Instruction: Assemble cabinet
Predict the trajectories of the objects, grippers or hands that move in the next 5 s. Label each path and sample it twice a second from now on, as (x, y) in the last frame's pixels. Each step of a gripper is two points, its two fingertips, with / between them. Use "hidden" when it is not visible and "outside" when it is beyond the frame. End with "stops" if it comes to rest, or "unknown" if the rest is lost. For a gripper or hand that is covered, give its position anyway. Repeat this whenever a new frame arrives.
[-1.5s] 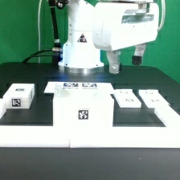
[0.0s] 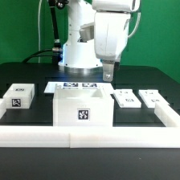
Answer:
white cabinet body: (83, 105) (83, 105) (83, 105) (83, 105) (83, 105) (83, 105) (83, 105) (83, 105) (85, 104) (80, 102) (80, 102)
gripper: (109, 79)/(114, 70) (110, 80)/(104, 71) (109, 81)/(103, 71) (100, 80)/(95, 72) (97, 81)/(93, 72) (91, 86)/(88, 76) (90, 91)/(87, 80) (91, 99)/(88, 86) (90, 97)/(88, 88) (89, 92)/(89, 92) (89, 92)/(89, 92)

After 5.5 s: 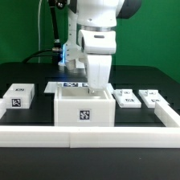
white cabinet body: (84, 105) (106, 112) (121, 115) (135, 116) (142, 116) stops
gripper: (93, 94)/(93, 93) (114, 102)/(113, 101) (118, 102)/(117, 101) (140, 104)/(139, 103) (145, 104)/(145, 103) (148, 109)/(142, 99) (149, 111)/(140, 97) (148, 95)/(140, 84) (150, 86)/(144, 78) (149, 86)/(144, 78) (153, 89)/(148, 80)

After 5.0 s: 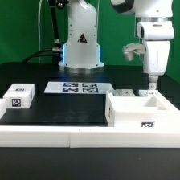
white cabinet door: (154, 99) (154, 99) (154, 99) (155, 99) (154, 96) (141, 84) (139, 84) (141, 87) (141, 87) (140, 87) (142, 88)
gripper: (153, 89)/(148, 80) (155, 99)/(150, 89) (154, 98)/(151, 91) (151, 96)/(151, 95) (151, 96)/(151, 95) (137, 79)/(137, 78) (135, 79)/(134, 79) (138, 84)/(137, 83) (137, 83)/(137, 82) (136, 82)/(136, 81) (137, 84)/(136, 83)

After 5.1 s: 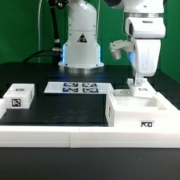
white cabinet door: (142, 88) (143, 90) (144, 92) (147, 96) (149, 99) (151, 102) (152, 104) stops
gripper: (138, 84)/(138, 84) (139, 86)/(138, 85) (140, 89)/(140, 88) (141, 90)/(141, 90) (143, 93)/(142, 92) (146, 99)/(145, 98) (147, 100)/(146, 99) (149, 104)/(143, 95) (148, 89)/(143, 81) (138, 80)/(135, 72) (138, 80)/(135, 73)

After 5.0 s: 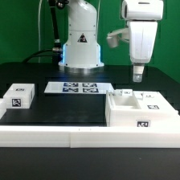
white cabinet door: (127, 98) (127, 98) (127, 98) (127, 98) (127, 98) (127, 98) (127, 99) (127, 99) (127, 96) (124, 92) (122, 89)
gripper: (138, 80)/(135, 73) (130, 80)/(127, 72) (129, 90)/(127, 82) (130, 93)/(128, 84) (129, 97)/(127, 88) (126, 99)/(124, 89) (126, 96)/(125, 92) (125, 95)/(125, 94) (125, 89)/(124, 88) (122, 77)/(122, 77) (116, 80)/(116, 79)

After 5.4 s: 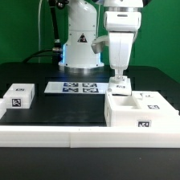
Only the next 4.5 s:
white cabinet door: (120, 86) (121, 87) (121, 89) (122, 90) (123, 92) (126, 97) (126, 97) (129, 103) stops
gripper: (118, 79)/(119, 79) (119, 82)/(119, 81) (119, 83)/(119, 82) (119, 85)/(119, 84) (119, 86)/(119, 85) (122, 91)/(122, 90) (122, 91)/(122, 90) (125, 96)/(124, 96) (126, 97)/(126, 96) (127, 99)/(124, 95)

